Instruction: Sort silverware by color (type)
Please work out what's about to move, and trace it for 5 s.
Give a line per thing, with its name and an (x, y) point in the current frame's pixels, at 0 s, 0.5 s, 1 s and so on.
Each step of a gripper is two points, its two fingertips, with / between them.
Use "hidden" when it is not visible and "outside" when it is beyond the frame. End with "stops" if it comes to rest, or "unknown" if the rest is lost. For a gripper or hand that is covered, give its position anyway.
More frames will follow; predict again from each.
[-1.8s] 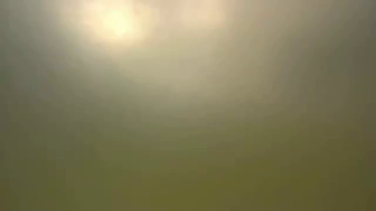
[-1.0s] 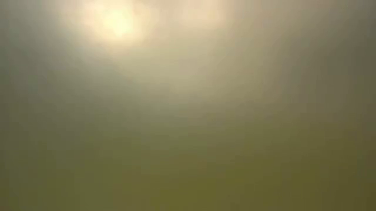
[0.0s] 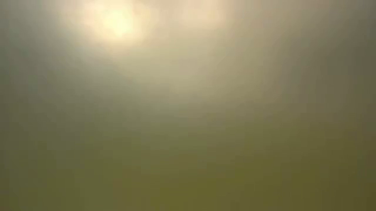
robot's right gripper: (264, 76)/(263, 77) (264, 76)/(263, 77) (264, 76)/(263, 77) (264, 76)/(263, 77) (264, 76)/(263, 77) (261, 72)/(261, 73) (260, 66)/(260, 69) (260, 65)/(260, 69) (259, 66)/(260, 71) (259, 67)/(260, 72) (258, 63)/(258, 68)

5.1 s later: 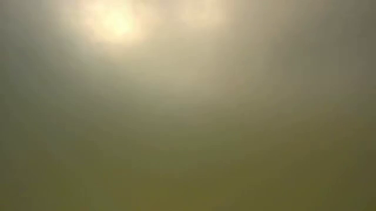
robot's right gripper: (255, 54)/(256, 59) (263, 71)/(266, 73) (267, 96)/(275, 100) (265, 107)/(270, 108) (271, 126)/(270, 124) (277, 134)/(275, 132) (277, 128)/(275, 126) (272, 132)/(270, 131) (273, 140)/(271, 139) (271, 129)/(271, 129) (255, 96)/(255, 96)

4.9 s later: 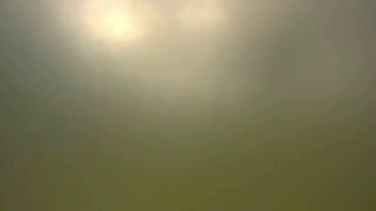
robot's right gripper: (257, 102)/(257, 102) (275, 91)/(275, 91) (306, 114)/(306, 114) (309, 108)/(307, 110) (337, 104)/(340, 106) outside outside outside (367, 136)/(368, 136) (249, 43)/(249, 43) (196, 63)/(196, 63)

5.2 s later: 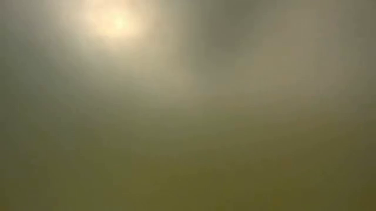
robot's right gripper: (193, 75)/(193, 75) (241, 70)/(244, 72) outside outside outside outside outside outside outside (331, 95)/(331, 95) (272, 50)/(272, 52)

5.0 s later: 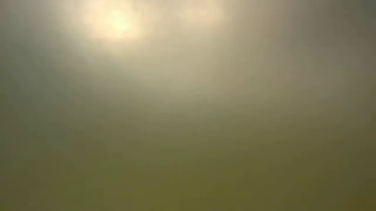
robot's right gripper: (272, 50)/(272, 52) (246, 2)/(247, 7) outside (235, 24)/(237, 40) (216, 28)/(220, 45) (170, 55)/(176, 64) (213, 77)/(215, 79) (216, 89)/(216, 88) (222, 96)/(223, 95) (213, 95)/(212, 93) (203, 114)/(202, 111)

